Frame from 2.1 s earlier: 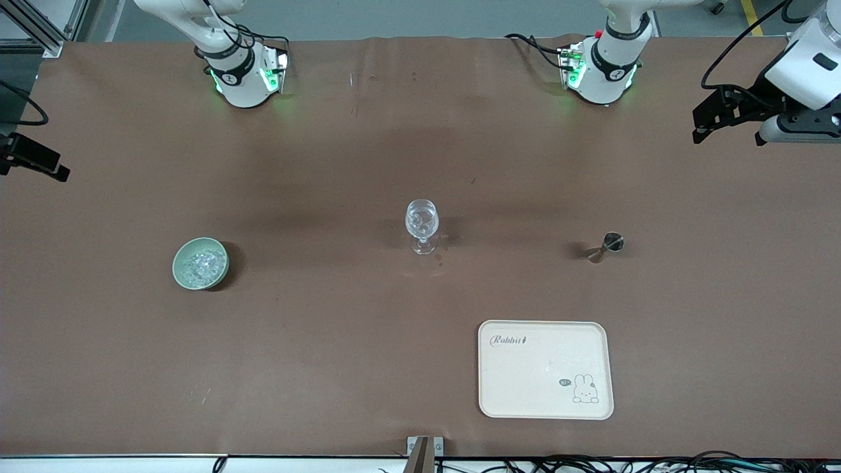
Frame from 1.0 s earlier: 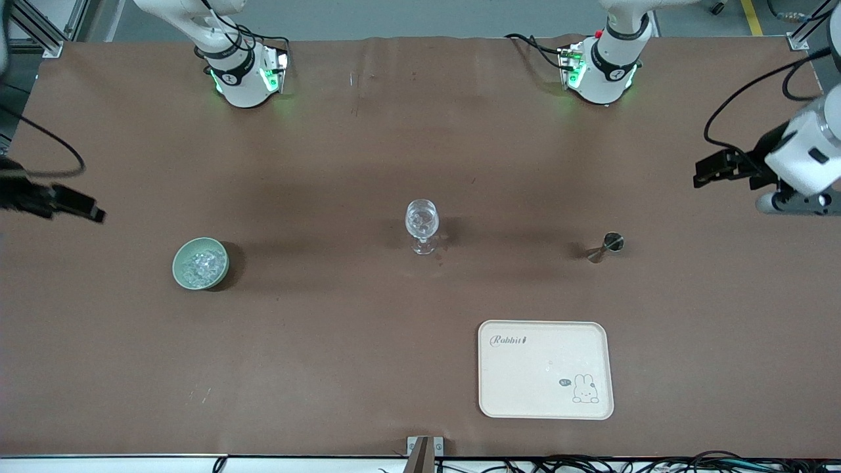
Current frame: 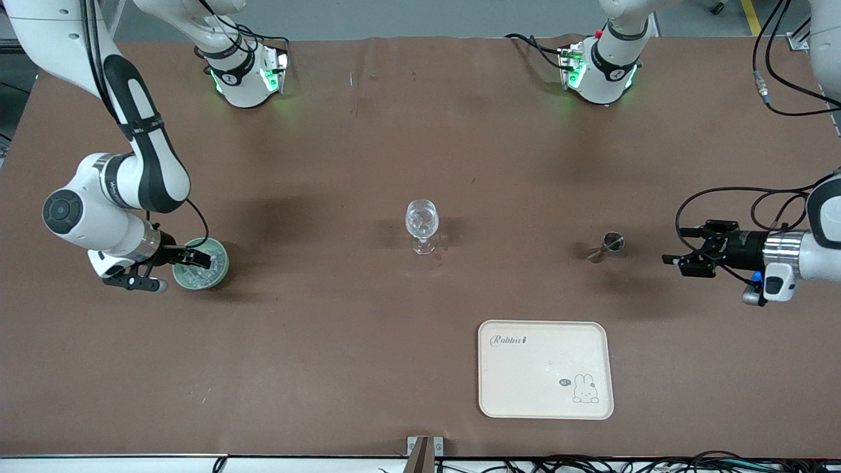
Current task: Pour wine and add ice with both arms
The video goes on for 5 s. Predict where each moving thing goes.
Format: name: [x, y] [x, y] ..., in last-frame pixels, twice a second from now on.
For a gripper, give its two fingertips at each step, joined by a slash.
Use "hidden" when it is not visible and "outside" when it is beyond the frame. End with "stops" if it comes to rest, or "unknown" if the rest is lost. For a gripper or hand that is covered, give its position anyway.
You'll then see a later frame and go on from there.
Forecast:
metal jigger: [606, 247] [606, 247] [606, 247] [606, 247] [606, 247] [606, 247] [606, 247] [605, 248] [602, 251] [579, 250] [554, 248]
robot's left gripper: [662, 259]/[678, 234] [640, 268]/[647, 241] [620, 268]/[626, 241] [605, 264]/[611, 238] [601, 259]/[606, 240] [596, 258]/[600, 241] [595, 257]/[599, 242] [595, 253]/[598, 245] [594, 254]/[596, 247] [582, 261]/[583, 253] [540, 258]/[543, 250]
robot's right gripper: [175, 261]/[206, 265] [187, 261]/[206, 264] [190, 262]/[205, 264] [190, 263]/[205, 265] [190, 263]/[205, 265] [193, 264]/[204, 265] [195, 263]/[205, 264] [196, 262]/[204, 263] [192, 259]/[200, 260] [140, 255]/[150, 256] [54, 192]/[66, 193]

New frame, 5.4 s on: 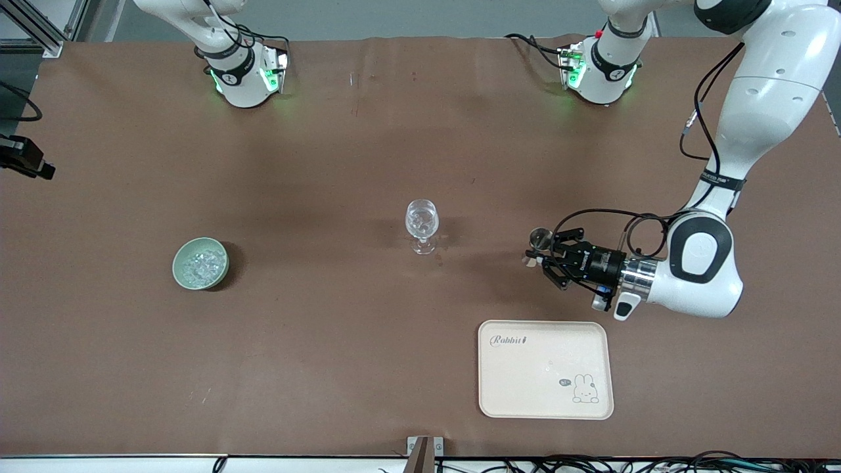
metal jigger: [536, 247] [504, 233] [473, 219] [441, 205] [434, 202] [428, 199] [431, 201] [428, 206] [497, 270] [552, 326] [561, 350]
robot's left gripper: [526, 252]/[529, 243] [485, 244]/[489, 235] [464, 229]/[468, 220] [448, 219]/[452, 211] [446, 215]/[450, 206] [440, 211]/[444, 202] [446, 215]/[450, 207] [439, 218]/[442, 209] [477, 264]/[479, 253] [544, 335]/[542, 325] [559, 361]/[556, 352]
robot's right gripper: [40, 173]/[52, 174] [43, 175]/[56, 176] [44, 175]/[57, 176] [52, 175]/[64, 176] [48, 175]/[61, 176] [48, 175]/[61, 176] [48, 175]/[61, 176] [48, 175]/[61, 176] [65, 175]/[78, 176] [177, 156]/[190, 157] [303, 152]/[315, 154]

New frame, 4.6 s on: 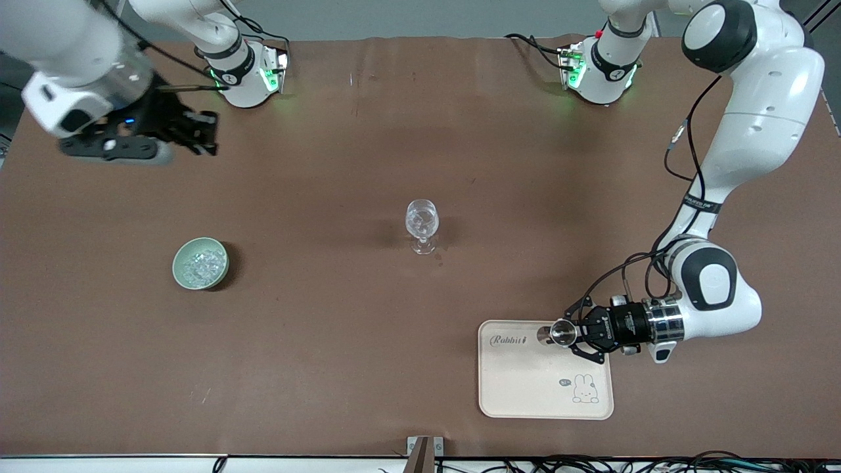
metal jigger: [557, 334] [562, 354] stops
robot's left gripper: [547, 342]/[545, 331] [558, 364]/[555, 355] [553, 365]/[550, 356] [561, 375]/[551, 348] [589, 375]/[579, 338] [620, 357]/[626, 324] [639, 325]/[671, 302] [655, 265]/[709, 256] [681, 209]/[739, 207] [687, 154]/[746, 154] [689, 149]/[747, 148]
robot's right gripper: [204, 150]/[216, 150] [325, 156]/[337, 158] [379, 177]/[389, 180] [410, 202]/[420, 205] [414, 206]/[424, 208] [417, 204]/[426, 206] [417, 204]/[426, 206] [416, 205]/[425, 208] [412, 205]/[429, 209] [388, 203]/[426, 213] [276, 213]/[322, 231]

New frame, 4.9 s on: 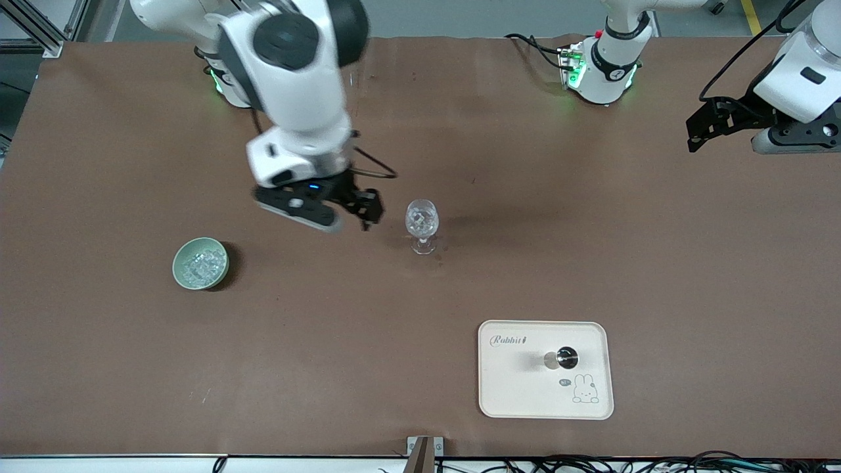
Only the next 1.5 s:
robot's right gripper: [317, 210]/[362, 226] [129, 212]/[179, 232] [6, 170]/[63, 183] outside/[54, 173]

